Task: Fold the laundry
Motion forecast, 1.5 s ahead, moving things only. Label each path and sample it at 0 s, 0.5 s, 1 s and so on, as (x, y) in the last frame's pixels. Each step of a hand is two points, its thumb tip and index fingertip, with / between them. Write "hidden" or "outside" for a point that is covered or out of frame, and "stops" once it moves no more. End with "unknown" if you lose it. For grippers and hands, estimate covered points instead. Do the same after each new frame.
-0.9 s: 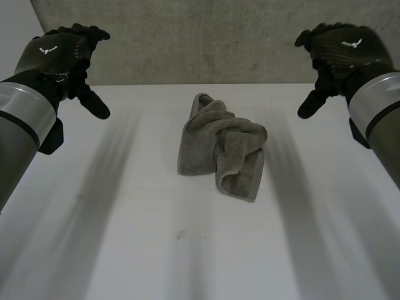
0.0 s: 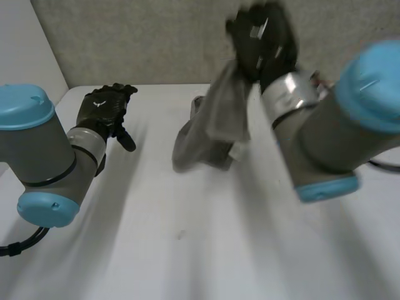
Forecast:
gray towel: (214, 124) (237, 124) (254, 124) (243, 127)
left robot hand: (132, 149)/(136, 90) (179, 182)/(186, 123) (214, 197)/(221, 143) (202, 142)/(203, 112)
right robot hand: (244, 70)/(236, 59) (258, 45)/(254, 33) (271, 32)/(270, 16) (278, 67)/(278, 34)

